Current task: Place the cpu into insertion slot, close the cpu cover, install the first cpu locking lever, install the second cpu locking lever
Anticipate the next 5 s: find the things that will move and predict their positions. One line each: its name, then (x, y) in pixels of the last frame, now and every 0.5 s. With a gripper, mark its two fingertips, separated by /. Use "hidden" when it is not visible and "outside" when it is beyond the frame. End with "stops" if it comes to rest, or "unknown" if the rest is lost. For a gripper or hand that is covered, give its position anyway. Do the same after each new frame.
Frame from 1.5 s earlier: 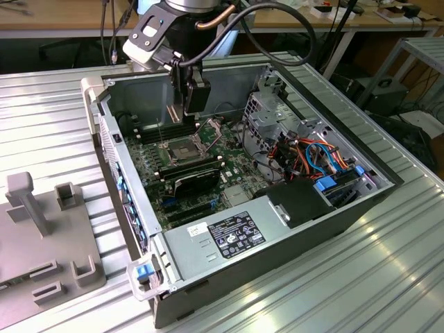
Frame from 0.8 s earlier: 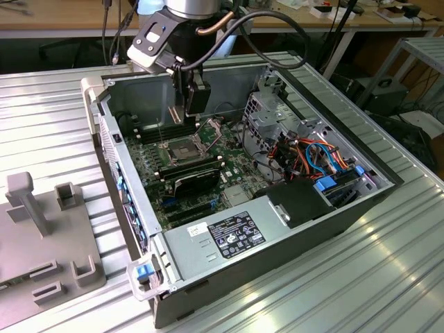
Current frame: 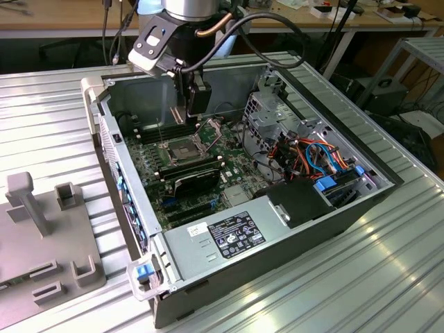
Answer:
cpu chip: (186, 113) (186, 116) (185, 120) (185, 123) (185, 125) (185, 126) (185, 126) (185, 127) stops
gripper: (191, 125)/(183, 109) (190, 127)/(183, 111) (189, 130)/(182, 115) (189, 133)/(182, 117) (190, 136)/(182, 121) (190, 138)/(182, 122) (190, 138)/(182, 122) (190, 138)/(182, 122) (189, 139)/(182, 123) stops

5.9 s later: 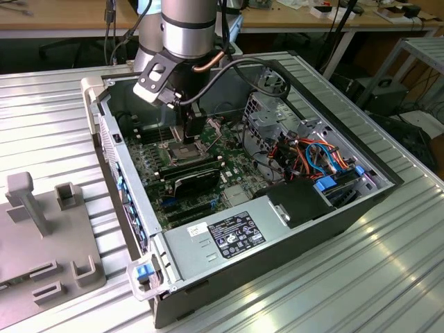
cpu chip: (185, 132) (185, 132) (185, 132) (185, 133) (185, 135) (185, 135) (185, 135) (185, 135) (185, 138) (185, 140) (185, 142)
gripper: (189, 142)/(182, 127) (189, 142)/(182, 127) (189, 142)/(182, 127) (189, 143)/(181, 128) (189, 143)/(181, 128) (189, 143)/(181, 128) (189, 143)/(181, 128) (189, 144)/(181, 129) (189, 147)/(181, 132) (188, 150)/(180, 135) (189, 151)/(181, 136)

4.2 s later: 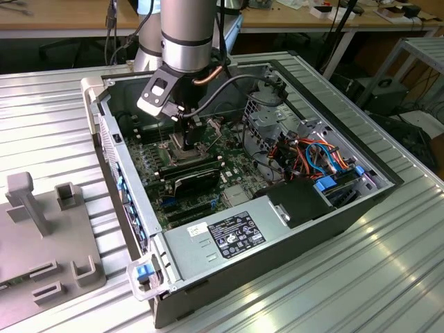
cpu chip: (185, 139) (185, 141) (185, 142) (185, 142) (185, 143) (185, 145) stops

